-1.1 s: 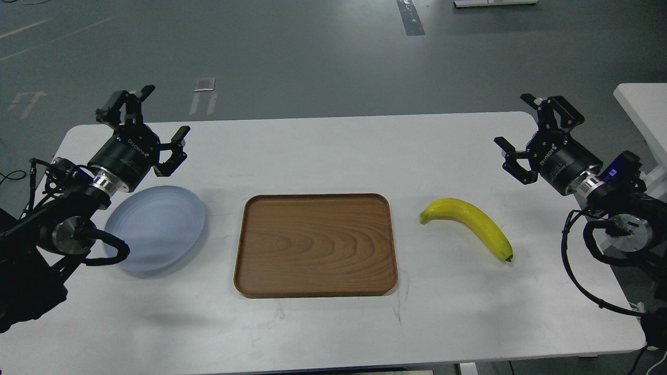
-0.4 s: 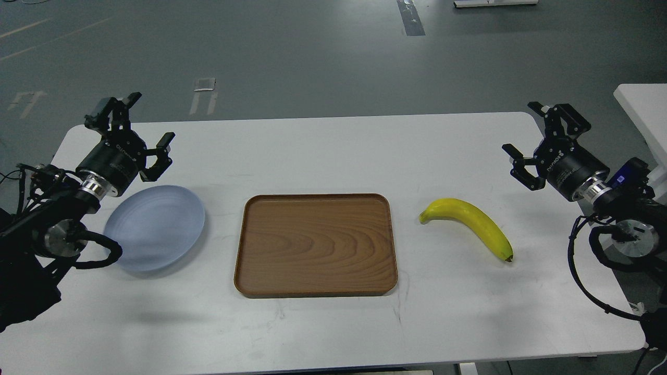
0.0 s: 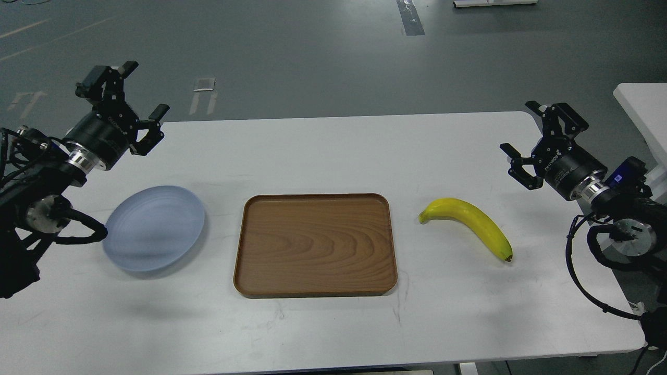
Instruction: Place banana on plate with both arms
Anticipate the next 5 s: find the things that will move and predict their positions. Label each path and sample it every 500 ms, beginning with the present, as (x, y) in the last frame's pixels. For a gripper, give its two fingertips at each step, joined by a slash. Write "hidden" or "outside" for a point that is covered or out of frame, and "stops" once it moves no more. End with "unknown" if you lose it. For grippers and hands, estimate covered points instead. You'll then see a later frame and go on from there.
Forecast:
light blue plate: (154, 228) (154, 228) (154, 228) (154, 228) (154, 227) (164, 215) (246, 199) (320, 225) (331, 233) (334, 236) (342, 241)
robot's left gripper: (129, 66)/(163, 104) (180, 130)/(157, 142) (128, 204)/(92, 201) (126, 219)/(99, 220) (114, 222)/(114, 222) (115, 204)/(115, 204) (209, 171)/(209, 171) (296, 194)/(296, 194) (306, 201)/(306, 201) (314, 209)/(296, 202) (310, 162)/(282, 164)

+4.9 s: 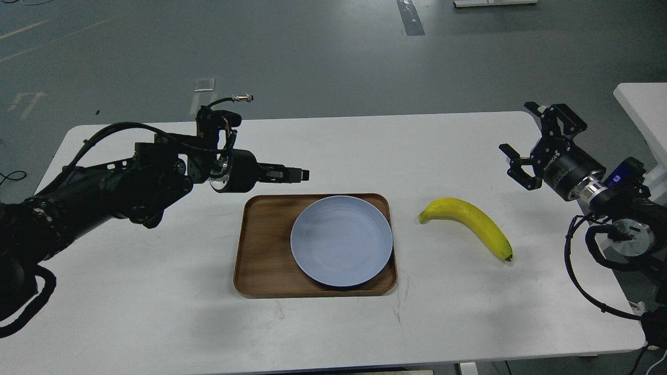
yellow banana: (470, 223) (470, 223) (470, 223) (470, 223) (470, 223) (467, 218) (442, 176) (369, 207) (354, 221) (350, 225) (349, 226)
robot's left gripper: (316, 184)/(287, 179) (199, 80)/(207, 119) (124, 104)/(154, 140) (125, 103)/(154, 139) (113, 101)/(143, 137) (109, 97)/(140, 134) (106, 94)/(137, 131) (106, 88)/(137, 125) (105, 82)/(137, 119) (100, 80)/(133, 118) unknown
robot's right gripper: (531, 103)/(505, 141) (532, 102)/(506, 140) (519, 108)/(515, 145) (480, 182)/(511, 178) (467, 218)/(494, 203) (477, 220)/(477, 220) (460, 167)/(460, 167) (376, 202)/(376, 202) (357, 225)/(376, 206) (374, 127)/(404, 127) unknown

